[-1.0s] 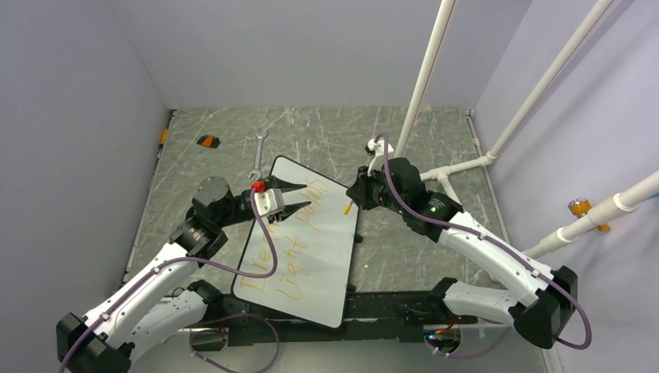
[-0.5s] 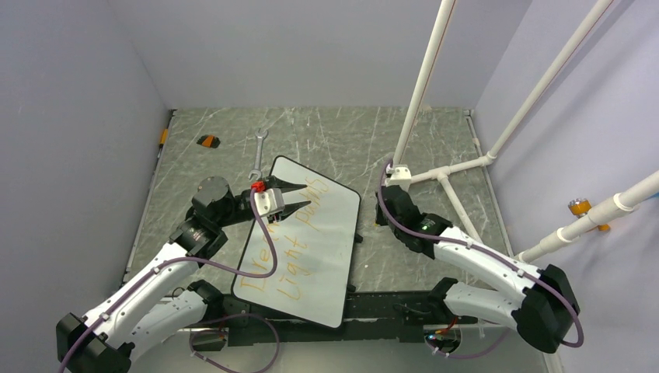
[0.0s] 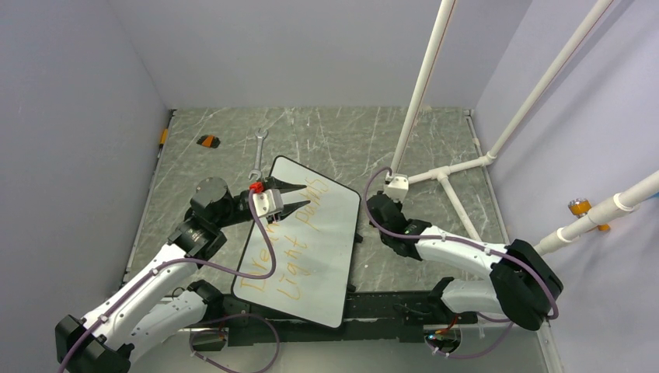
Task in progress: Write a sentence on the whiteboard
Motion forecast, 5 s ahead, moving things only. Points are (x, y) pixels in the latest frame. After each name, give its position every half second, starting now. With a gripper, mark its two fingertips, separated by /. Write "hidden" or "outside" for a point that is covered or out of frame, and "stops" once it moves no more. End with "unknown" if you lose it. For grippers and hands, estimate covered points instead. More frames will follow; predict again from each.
whiteboard with orange writing: (301, 244) (301, 244) (301, 244) (301, 244) (301, 244) (292, 243) (280, 242) (273, 241) stops
robot's left gripper: (306, 187)/(309, 200) (305, 187)/(309, 200) (305, 186)/(309, 201) (303, 186)/(308, 201) (276, 155)/(290, 172) (245, 147)/(265, 157) (235, 145)/(256, 153) (222, 141)/(257, 154) (209, 140)/(246, 149) (202, 141)/(240, 148) (196, 142)/(235, 147)
robot's right gripper: (376, 208)/(379, 208) (376, 211)/(379, 211) (369, 217)/(390, 218) (368, 220)/(388, 220) (361, 249)/(373, 249) (347, 253)/(357, 252) (331, 248)/(341, 248) (332, 245)/(360, 242) (342, 207)/(373, 200) (369, 201)/(401, 194) (378, 209)/(408, 204)

